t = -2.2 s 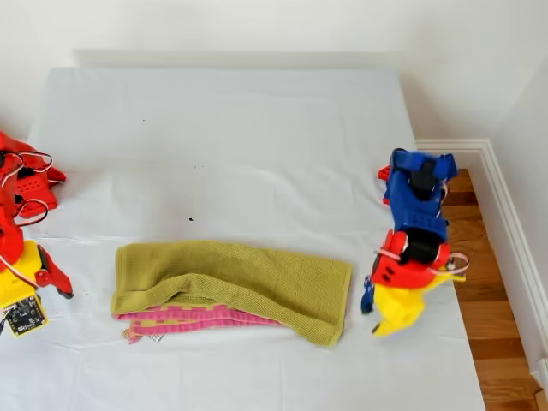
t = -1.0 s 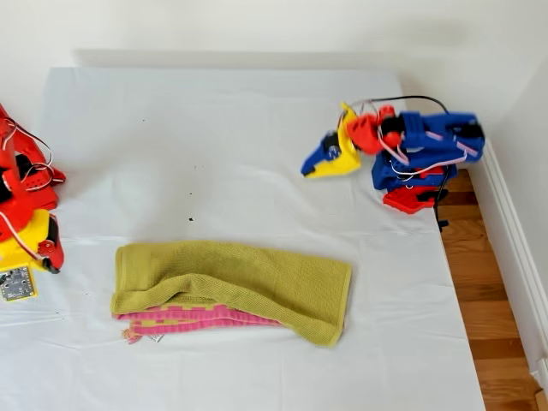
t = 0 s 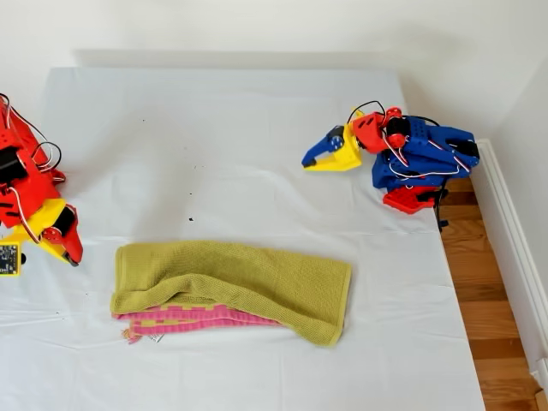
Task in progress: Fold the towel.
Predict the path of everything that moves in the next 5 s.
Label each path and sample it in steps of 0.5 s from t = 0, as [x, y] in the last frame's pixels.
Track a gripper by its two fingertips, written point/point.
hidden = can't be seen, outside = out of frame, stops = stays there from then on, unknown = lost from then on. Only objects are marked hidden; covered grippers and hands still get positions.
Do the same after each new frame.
left gripper: [76, 265]/[72, 263] [80, 268]/[76, 266] [83, 271]/[79, 270] [83, 275]/[79, 274] [85, 282]/[80, 280] [90, 286]/[86, 284] [120, 303]/[98, 294] [138, 290]/[104, 291] [150, 283]/[111, 289] [156, 281]/[117, 289] [153, 284]/[120, 289]
right gripper: [303, 164]/[305, 169] [312, 171]/[314, 176] [318, 179]/[322, 182] [319, 182]/[323, 186] stops

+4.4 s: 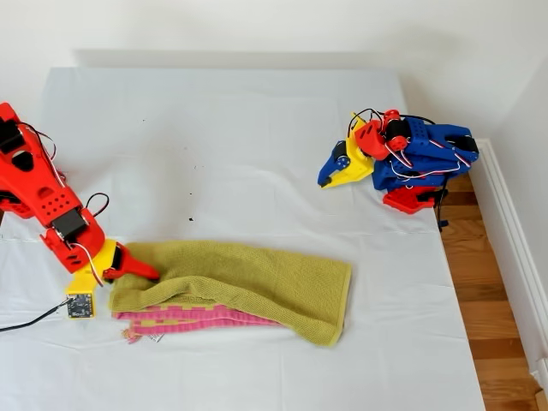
green and pink towel: [231, 289] [231, 289] [231, 289] [230, 290] [206, 274] [146, 264] [133, 264] [154, 267] [179, 271] [184, 272] [184, 272]
left gripper: [157, 280]/[116, 289] [153, 283]/[119, 289] [150, 286]/[122, 289] [146, 285]/[132, 289] [121, 265]/[114, 269] [60, 252]/[53, 254] [59, 250]/[53, 252] [121, 256]/[112, 257] [194, 264]/[181, 263] [232, 277]/[198, 273] [220, 245]/[189, 239]

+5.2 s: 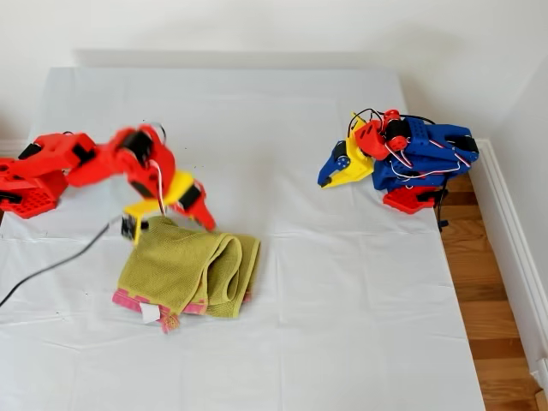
left gripper: [212, 229]/[184, 223] [187, 163]/[176, 159] [153, 156]/[144, 154] [134, 173]/[114, 173] [128, 181]/[111, 182] [126, 187]/[115, 188] [123, 192]/[118, 194] stops
right gripper: [319, 183]/[323, 187] [319, 183]/[323, 187] [319, 183]/[323, 187] [319, 183]/[323, 187] [318, 180]/[320, 185] [315, 177]/[317, 181] [313, 173]/[314, 178] stops

